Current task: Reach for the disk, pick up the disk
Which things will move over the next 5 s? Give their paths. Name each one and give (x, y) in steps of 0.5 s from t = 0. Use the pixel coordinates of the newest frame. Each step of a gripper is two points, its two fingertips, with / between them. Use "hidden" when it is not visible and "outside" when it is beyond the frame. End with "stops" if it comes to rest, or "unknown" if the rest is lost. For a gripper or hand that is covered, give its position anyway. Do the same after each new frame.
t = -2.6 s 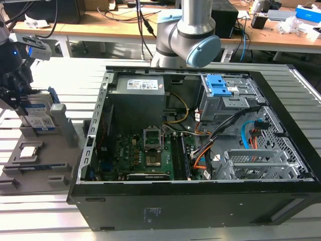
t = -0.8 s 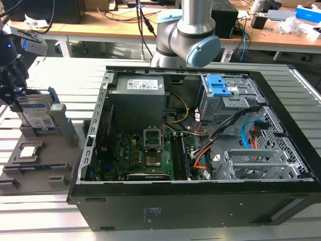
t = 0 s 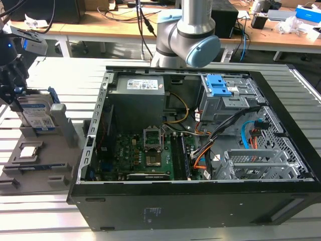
hard disk in blue caddy: (39, 112) (39, 112) (39, 112) (39, 112) (39, 112) (39, 112) (39, 112) (39, 111) (37, 107) (35, 103) (34, 100)
gripper: (25, 98)/(17, 110) (25, 97)/(18, 109) (25, 97)/(18, 109) (25, 97)/(18, 108) (24, 99)/(20, 107) (24, 99)/(20, 107) (24, 99)/(20, 107) (24, 99)/(20, 107) (22, 95)/(17, 102) (19, 90)/(14, 97) (17, 86)/(12, 93)

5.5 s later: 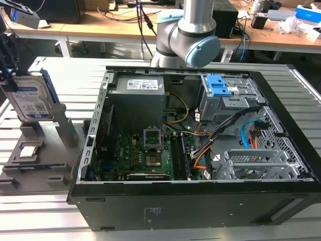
hard disk in blue caddy: (32, 97) (31, 93) (29, 90) (28, 87) (26, 82) (25, 77) (23, 73) (21, 69) (19, 65) (17, 59) (15, 53)
gripper: (15, 83)/(10, 90) (13, 79)/(8, 86) (11, 75)/(6, 82) (9, 72)/(4, 79) (7, 67)/(1, 74) (4, 62)/outside (1, 57)/outside outside outside outside outside

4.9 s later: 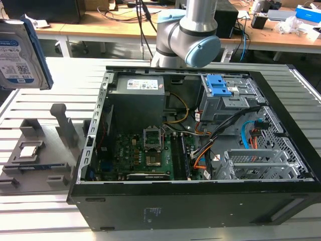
hard disk in blue caddy: (15, 54) (13, 47) (10, 41) (8, 35) (6, 30) (6, 29) (6, 29) (8, 29) (13, 29) (22, 29) (33, 30)
gripper: outside outside outside outside outside outside outside outside outside outside (7, 8)/outside

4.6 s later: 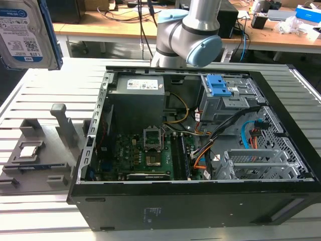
hard disk in blue caddy: (24, 29) (35, 30) (45, 30) (54, 30) (63, 31) (73, 31) (81, 31) (89, 32) (101, 32) (114, 32) (125, 32)
gripper: outside (10, 8)/(3, 14) (21, 9)/(14, 14) (32, 9)/(26, 14) (41, 9)/(35, 15) (49, 10)/(45, 15) (61, 10)/(57, 16) (71, 11)/(67, 16) (84, 11)/(81, 17) (97, 12)/(94, 17) (108, 12)/(106, 17)

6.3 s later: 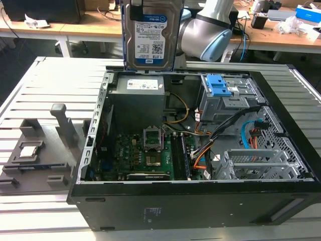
hard disk in blue caddy: (151, 33) (164, 33) (173, 34) (183, 34) (189, 35) (194, 35) (199, 37) (201, 42) (203, 49) (205, 57) (207, 67)
gripper: (136, 13)/(135, 18) (147, 13)/(147, 19) (156, 14)/(157, 19) (168, 14)/(170, 20) (180, 15)/(182, 20) (182, 15)/(185, 20) (183, 17)/(186, 23) (184, 21)/(187, 27) (186, 27)/(188, 33) (187, 34)/(190, 42) (189, 44)/(192, 52)

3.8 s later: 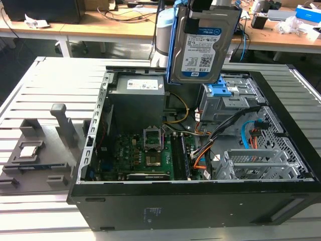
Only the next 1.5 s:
hard disk in blue caddy: (202, 45) (204, 54) (206, 63) (209, 72)
gripper: (185, 23)/(188, 29) (187, 32)/(189, 38) (188, 41)/(191, 48) (190, 50)/(193, 59)

